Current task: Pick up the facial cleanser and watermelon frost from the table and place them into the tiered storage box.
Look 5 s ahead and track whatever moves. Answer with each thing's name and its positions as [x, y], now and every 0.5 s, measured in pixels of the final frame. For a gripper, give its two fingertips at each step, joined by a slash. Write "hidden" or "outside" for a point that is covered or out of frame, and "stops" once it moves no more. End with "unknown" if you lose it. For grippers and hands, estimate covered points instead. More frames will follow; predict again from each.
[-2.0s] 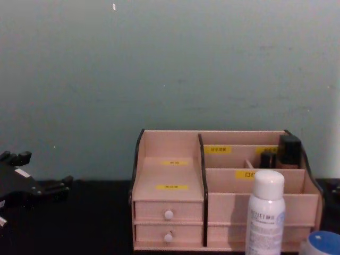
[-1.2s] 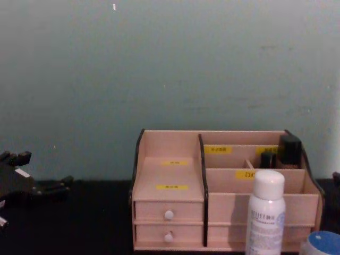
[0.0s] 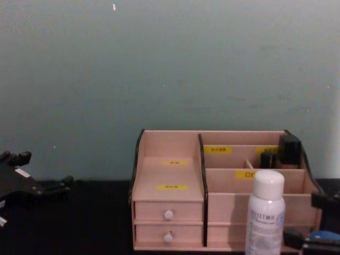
white spray bottle: [266, 223] [266, 223] [266, 223] [266, 223] [266, 223] [266, 223] [265, 223] [264, 207] [260, 168] [256, 129] [247, 112]
right gripper: [286, 237]/[313, 200] [267, 236]/[295, 206] [257, 235]/[284, 208] [251, 236]/[277, 210] [249, 236]/[274, 211] [251, 233]/[273, 211] [252, 231]/[273, 212] [251, 213]/[270, 197] [247, 171]/[266, 159] [244, 129]/[262, 121] [235, 112]/[252, 105]

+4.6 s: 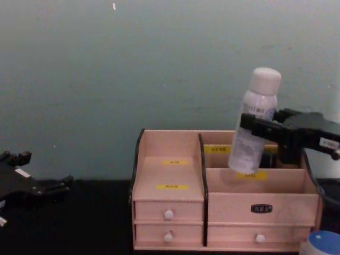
white spray bottle: [255, 121] [244, 109] [236, 116] [234, 129] [233, 143] [233, 149] [232, 151] stops
right gripper: [243, 121]/[261, 113] [233, 109]/[250, 104] [225, 115]/[242, 109] [222, 129]/[239, 122] [221, 143]/[239, 136] [221, 149]/[239, 142] [220, 150]/[240, 141] [217, 152]/[245, 140] [228, 135]/[259, 124] [283, 155]/[313, 139] outside

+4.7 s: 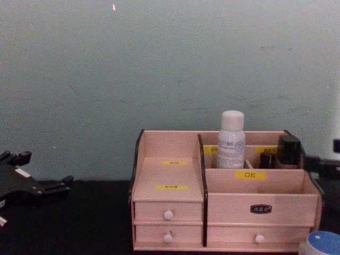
clear jar with blue lid: [322, 252] [322, 252] [322, 252] [322, 252] [322, 252] [322, 252] [322, 252] [322, 252] [322, 252] [322, 252] [315, 249]
right gripper: [305, 163]/[335, 146] outside [326, 245]/[339, 223] [318, 253]/[339, 228] outside outside outside outside [312, 254]/[332, 238] [312, 254]/[331, 239] [304, 250]/[324, 233]

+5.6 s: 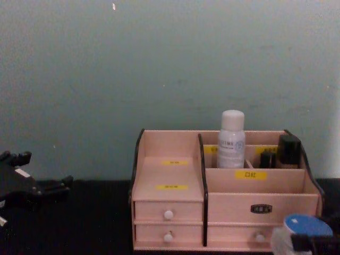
clear jar with blue lid: [303, 244] [264, 217] [226, 190] [193, 167] [183, 163] [176, 162] [174, 164] [173, 165] stops
right gripper: [293, 242]/[313, 223] [254, 213]/[274, 196] [215, 184]/[235, 168] [181, 160]/[202, 146] [171, 155]/[192, 143] [164, 153]/[184, 142] [161, 155]/[182, 145] [161, 156]/[183, 145] [160, 157]/[185, 144] [170, 158]/[198, 145] [226, 165]/[252, 152]

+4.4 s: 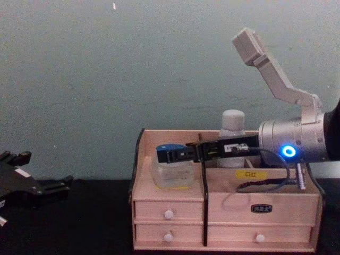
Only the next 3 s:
right gripper: [159, 157]/[188, 143] [215, 164]/[241, 151] [271, 170]/[295, 158] outside outside outside outside

